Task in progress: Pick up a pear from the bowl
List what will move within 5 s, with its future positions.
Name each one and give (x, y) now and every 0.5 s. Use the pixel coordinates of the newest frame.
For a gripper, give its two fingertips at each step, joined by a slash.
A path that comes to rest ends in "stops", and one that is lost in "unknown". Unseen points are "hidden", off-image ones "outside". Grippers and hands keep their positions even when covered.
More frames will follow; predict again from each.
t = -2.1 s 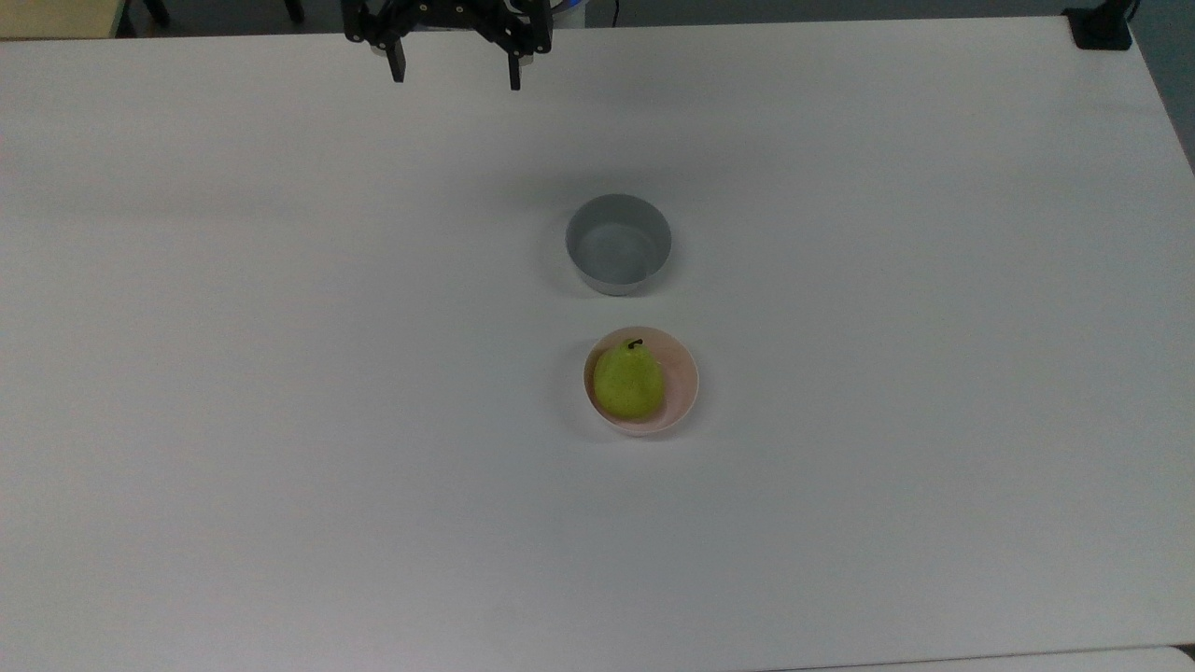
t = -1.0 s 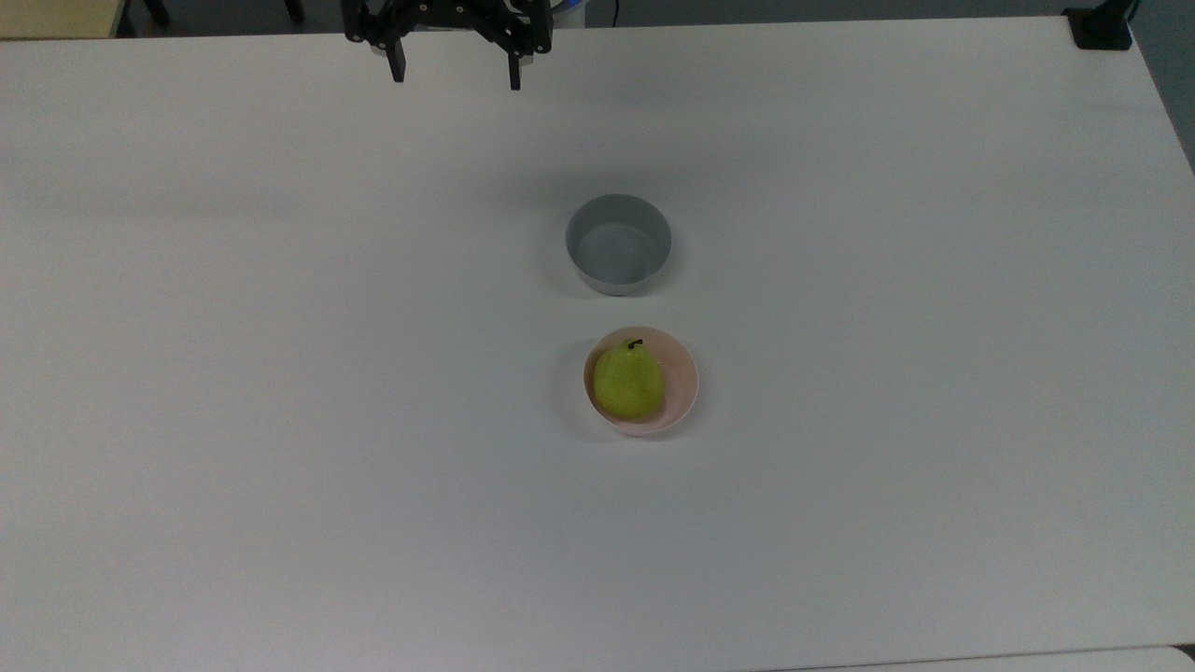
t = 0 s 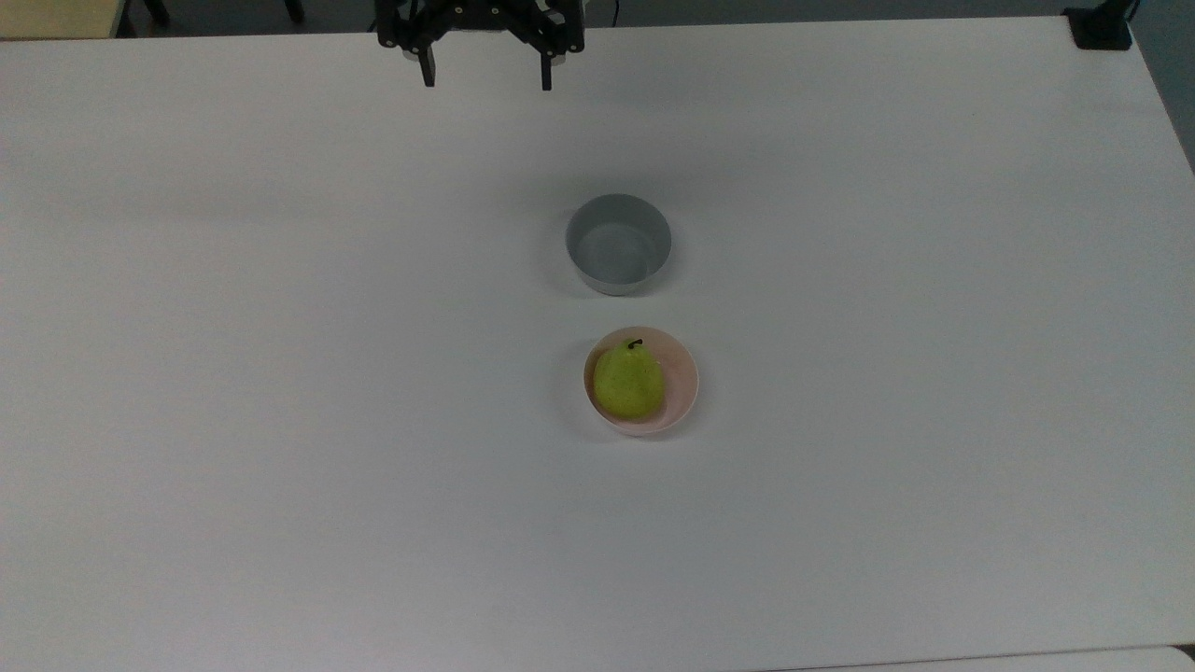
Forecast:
gripper: (438, 79)/(543, 82) (486, 135)/(591, 133) (515, 197)/(617, 191) (534, 248)/(630, 241) (552, 306)/(642, 300) (576, 345)/(661, 341) (582, 365)/(665, 360) (592, 376)/(674, 369) (601, 380)/(679, 374) (604, 383)/(667, 378) (606, 384)/(669, 378)

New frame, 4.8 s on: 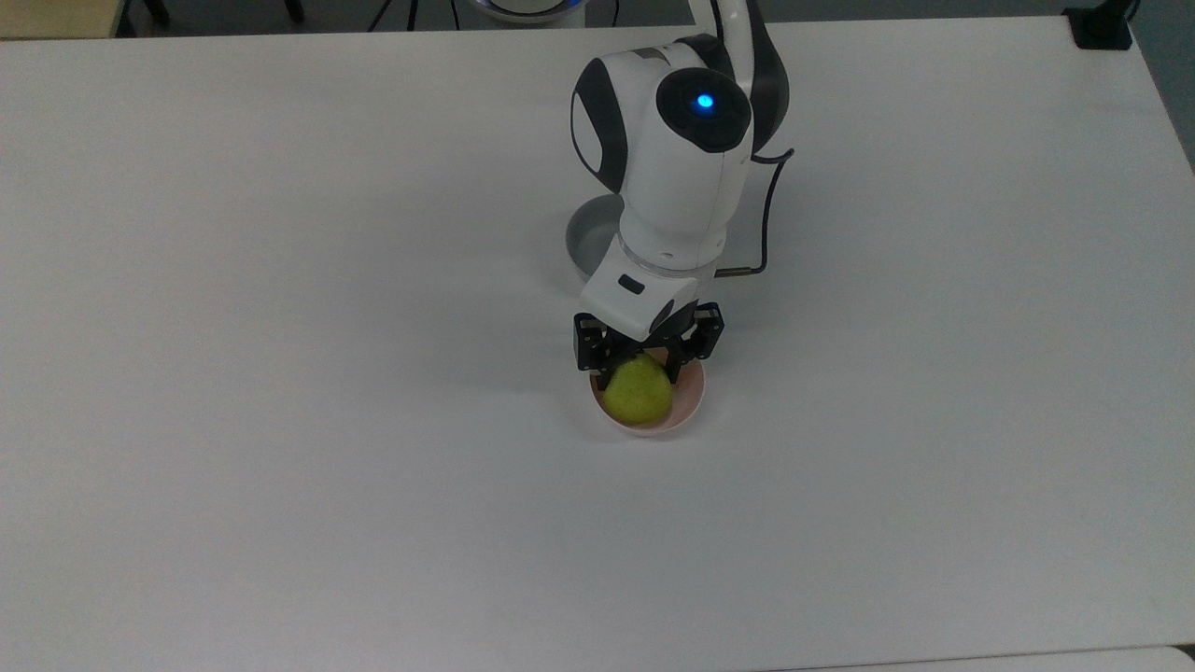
green pear: (639, 388) (637, 360) (601, 306) (498, 290) (382, 294) (376, 340) (384, 379) (382, 392) stops
gripper: (605, 384)/(667, 378) (603, 356)/(670, 352) (588, 278)/(662, 273) (454, 282)/(531, 279) (322, 284)/(401, 282) (343, 337)/(415, 334) (348, 372)/(416, 366) (346, 384)/(413, 378) (334, 381)/(420, 374) (311, 365)/(405, 360) (295, 293)/(399, 292)

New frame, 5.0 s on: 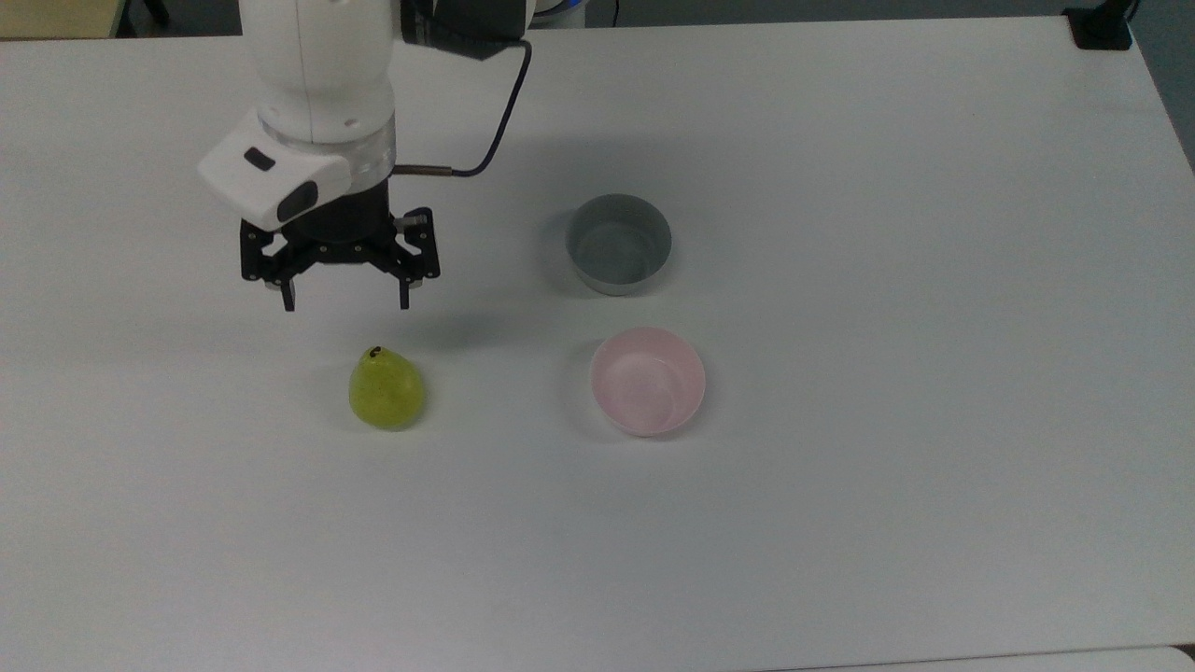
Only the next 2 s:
gripper: (295, 299)/(398, 298) (326, 182)/(437, 181) (391, 114)/(502, 117) (427, 88)/(534, 94) (419, 85)/(525, 94)

